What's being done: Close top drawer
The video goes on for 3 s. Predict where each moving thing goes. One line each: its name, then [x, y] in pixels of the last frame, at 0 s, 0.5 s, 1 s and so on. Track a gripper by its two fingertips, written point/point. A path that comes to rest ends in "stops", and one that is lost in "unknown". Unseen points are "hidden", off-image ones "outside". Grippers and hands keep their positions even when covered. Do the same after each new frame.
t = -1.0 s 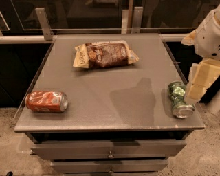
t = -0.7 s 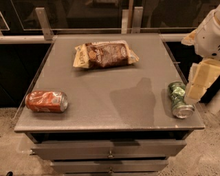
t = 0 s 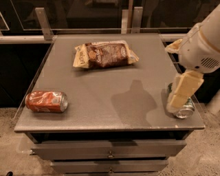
red soda can: [46, 102] [46, 102] [46, 102] [46, 102] [46, 102] [44, 101] [43, 95]
robot gripper: [171, 110]/[166, 49] [129, 119]/[126, 59] [95, 125]/[94, 68] [67, 131]/[69, 75] [45, 135]/[53, 80] [38, 125]/[45, 88] [40, 111]/[46, 87]

